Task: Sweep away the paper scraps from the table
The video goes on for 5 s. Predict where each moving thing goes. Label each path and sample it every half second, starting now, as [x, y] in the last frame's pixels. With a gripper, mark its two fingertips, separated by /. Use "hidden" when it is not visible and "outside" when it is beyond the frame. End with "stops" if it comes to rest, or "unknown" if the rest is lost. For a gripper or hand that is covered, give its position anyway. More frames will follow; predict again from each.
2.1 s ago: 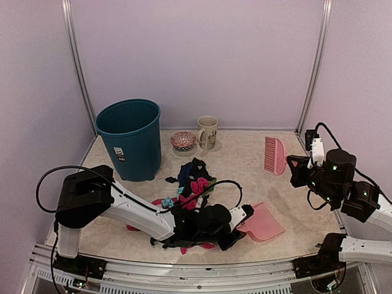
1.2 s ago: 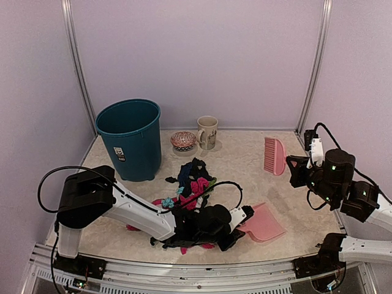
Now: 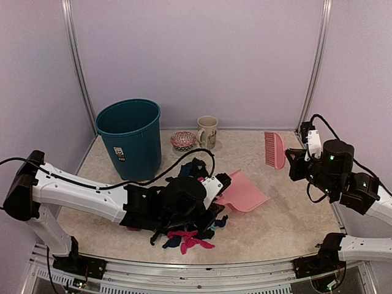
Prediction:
pink dustpan: [239, 193] [208, 161] [174, 123] [147, 107] [128, 102] [127, 105] [130, 108] [135, 111] [138, 113] [142, 115] [155, 128]
pink hand brush: [277, 151] [258, 157] [229, 168] [174, 191] [139, 213] [158, 212] [186, 206] [217, 191] [216, 178] [200, 230] [214, 214]
pile of coloured scraps: [184, 208] [184, 208] [184, 208] [184, 208] [184, 208] [190, 206] [197, 204] [216, 195] [219, 195] stops
robot's left gripper: [217, 202]/[222, 208] [184, 174]/[190, 179] [146, 136]/[152, 139] [127, 121]/[134, 123] [109, 116]/[116, 116] [108, 118]/[115, 119] [114, 123]/[120, 124] [118, 125]/[124, 126] [120, 126]/[126, 127] [122, 127]/[128, 129] [131, 131]/[137, 133]
robot's right gripper: [288, 151]/[289, 151] [273, 154]/[274, 154] [243, 165]/[243, 165] [188, 184]/[188, 183] [148, 203]/[149, 203] [154, 212]/[154, 212] [197, 196]/[198, 196] [226, 181]/[227, 181] [231, 169]/[231, 169] [210, 221]/[211, 220] [215, 212]/[216, 212]

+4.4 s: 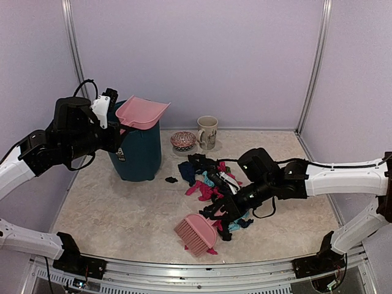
pink dustpan: [140, 114] [154, 126] [167, 139] [174, 167] [182, 205] [189, 231] [199, 235] [209, 231] [211, 228] [212, 226] [211, 221]
pink hand brush: [198, 232] [212, 216] [226, 200] [236, 174] [259, 168] [271, 177] [267, 191] [253, 199] [248, 200] [245, 199] [249, 192]
robot's left gripper: [122, 127]/[128, 129] [128, 130]/[134, 132] [144, 148]/[150, 151] [150, 180]/[156, 182] [158, 208]/[163, 212] [165, 239]/[170, 244] [177, 241]/[182, 246] [190, 236]/[195, 241] [195, 233]/[200, 237] [192, 232]/[197, 237] [189, 228]/[194, 232]
robot's right gripper: [211, 216]/[212, 216] [213, 216]/[213, 215] [235, 189]/[236, 189] [246, 163]/[247, 163] [266, 157]/[267, 157] [273, 172]/[274, 172] [266, 183]/[267, 182] [251, 193]/[252, 192] [237, 199]/[237, 198] [237, 195]/[238, 194] [250, 186]/[251, 185]

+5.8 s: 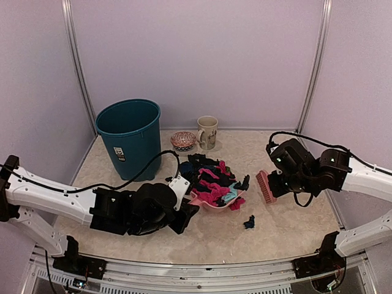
pink dustpan: [212, 194] [203, 160] [171, 121] [143, 106] [131, 112] [130, 110] [130, 104] [130, 96] [132, 93] [132, 88] [122, 85]
pink hand brush: [269, 186] [263, 183] [261, 183] [258, 184] [257, 184] [258, 185] [258, 186] [256, 179] [253, 172] [245, 165] [223, 150]
pile of coloured scraps: [212, 183] [210, 170] [211, 180] stops
robot's left gripper: [191, 204]/[197, 208] [182, 169]/[189, 172] [150, 127]/[157, 129] [121, 115]/[127, 114] [114, 124]/[118, 122] [111, 124]/[113, 120] [114, 121]/[113, 116] [113, 116]/[112, 110] [118, 125]/[115, 119] [118, 113]/[116, 108] [103, 105]/[103, 101]
robot's right gripper: [272, 180]/[273, 179] [268, 177]/[269, 176] [265, 177]/[266, 176] [262, 177]/[263, 177] [262, 177]/[263, 177] [263, 180]/[264, 179] [263, 179]/[264, 178] [262, 172]/[263, 171] [260, 168]/[261, 168] [255, 164]/[256, 164] [236, 141]/[237, 141]

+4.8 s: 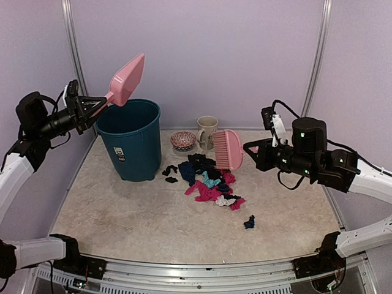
pink dustpan: [125, 83] [115, 91] [112, 101] [121, 109] [125, 110] [129, 112] [138, 117] [138, 113] [133, 108] [132, 115] [132, 117]
pink hand brush: [232, 149] [203, 151] [180, 160] [175, 167] [184, 170] [207, 171] [234, 170] [240, 153] [215, 152] [200, 158] [194, 162]
pile of coloured scraps: [211, 181] [211, 181] [211, 181] [211, 181] [212, 182] [217, 183] [232, 187] stops
robot's left gripper: [106, 105]/[105, 100] [96, 110]/[98, 107] [94, 118]/[97, 116] [103, 127]/[107, 127] [104, 127]/[108, 127] [107, 128]/[111, 128] [116, 132]/[121, 133] [119, 130]/[124, 131] [113, 123]/[118, 123] [113, 131]/[118, 132] [112, 133]/[117, 133]
robot's right gripper: [246, 146]/[247, 146] [217, 148]/[218, 148] [192, 155]/[193, 155] [185, 163]/[185, 163] [191, 164]/[192, 164] [217, 166]/[218, 167] [245, 170]/[246, 171] [259, 150]/[260, 151] [230, 149]/[230, 149] [211, 155]/[212, 156] [205, 158]/[206, 159]

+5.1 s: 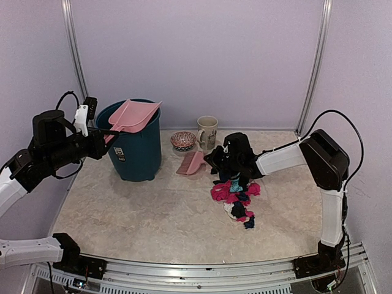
pink dustpan: [132, 117] [132, 118] [135, 120] [155, 140] [176, 160] [191, 201] [199, 225] [205, 229] [210, 228] [217, 224] [220, 221]
pink hand brush: [194, 162] [209, 164] [229, 155] [253, 158] [278, 162] [279, 178] [277, 183] [275, 183] [264, 191] [255, 196] [244, 199]
pile of coloured scraps: [235, 187] [235, 187] [235, 187] [235, 187] [235, 187] [235, 187] [235, 187] [235, 187] [235, 188] [232, 190] [225, 193]
robot's left gripper: [112, 133]/[117, 134] [112, 134]/[117, 135] [115, 135]/[120, 136] [131, 144]/[136, 145] [152, 170]/[157, 173] [168, 206]/[172, 211] [179, 228]/[183, 233] [184, 230]/[188, 236] [189, 231]/[193, 236] [194, 229]/[198, 233] [197, 226]/[202, 231]
robot's right gripper: [206, 158]/[207, 159] [223, 160]/[223, 161] [243, 151]/[243, 152] [270, 142]/[271, 143] [288, 154]/[289, 154] [281, 170]/[283, 170] [276, 175]/[277, 175] [274, 173]/[275, 173] [259, 184]/[260, 183] [247, 190]/[248, 190] [241, 192]/[242, 192]

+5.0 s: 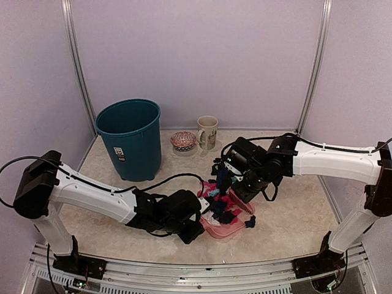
pink dustpan: [220, 221] [220, 220] [219, 219] [218, 218] [217, 217] [212, 215] [207, 209] [204, 199] [198, 186] [190, 161] [183, 134]
pink hand brush: [243, 200] [242, 196] [238, 190] [233, 183] [232, 189] [238, 190] [247, 178] [259, 169] [268, 168] stops
pile of coloured scraps: [224, 194] [224, 194] [223, 194] [221, 194] [220, 195] [218, 194] [218, 190] [218, 185] [215, 178] [217, 177] [222, 179]
robot's left gripper: [198, 226]/[202, 231] [197, 225]/[202, 230] [197, 224]/[201, 229] [196, 224]/[201, 229] [195, 224]/[200, 228] [192, 222]/[196, 226] [188, 216]/[193, 220] [183, 208]/[189, 212] [177, 195]/[183, 199] [169, 174]/[175, 177] [158, 143]/[165, 146]
robot's right gripper: [240, 192]/[241, 192] [248, 188]/[249, 187] [252, 175]/[253, 174] [235, 171]/[236, 170] [232, 185]/[233, 184] [238, 187]/[239, 186] [250, 172]/[251, 172] [266, 162]/[267, 161] [272, 164]/[273, 164] [278, 162]/[279, 162] [275, 162]/[277, 162]

